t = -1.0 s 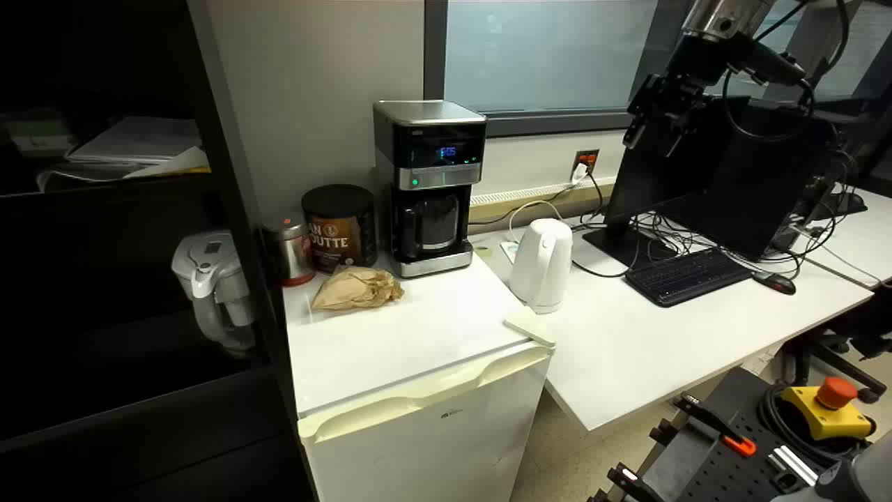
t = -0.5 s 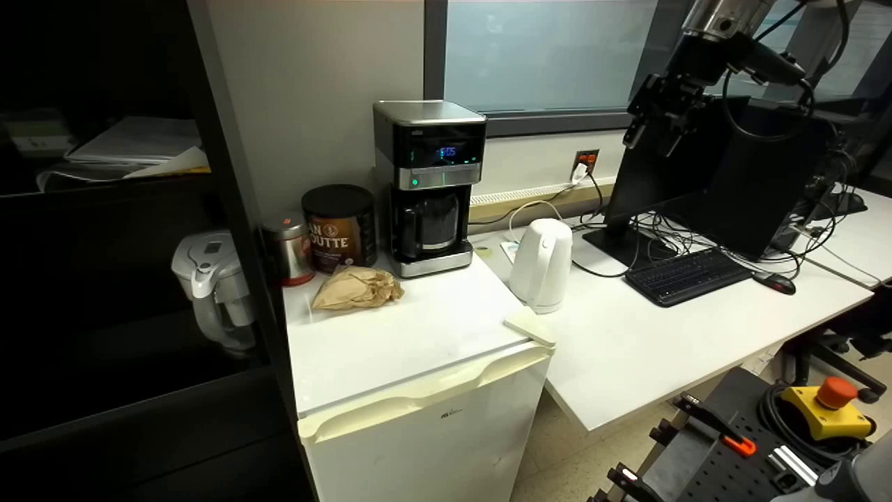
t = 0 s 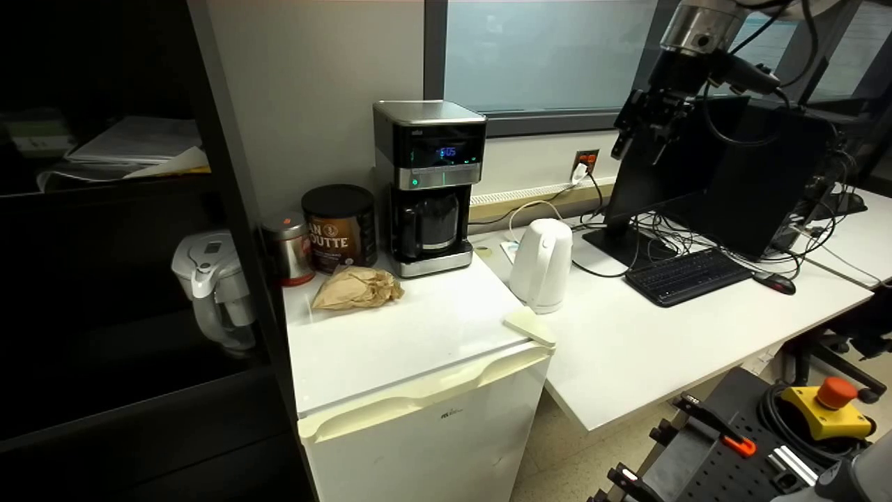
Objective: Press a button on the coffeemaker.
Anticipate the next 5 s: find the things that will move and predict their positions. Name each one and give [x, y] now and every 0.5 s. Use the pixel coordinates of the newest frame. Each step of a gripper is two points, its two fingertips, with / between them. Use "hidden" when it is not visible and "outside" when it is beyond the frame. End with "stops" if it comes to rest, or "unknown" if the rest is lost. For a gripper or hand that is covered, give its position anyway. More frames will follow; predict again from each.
gripper: [650, 162]/[619, 160] [600, 175]/[578, 184] [546, 186]/[539, 193] [509, 185]/[509, 185] [483, 180]/[483, 180] [472, 175]/[472, 175] [472, 176]/[472, 176] [473, 178]/[473, 179] [484, 196]/[484, 196] [490, 209]/[490, 210] [496, 218]/[497, 219]

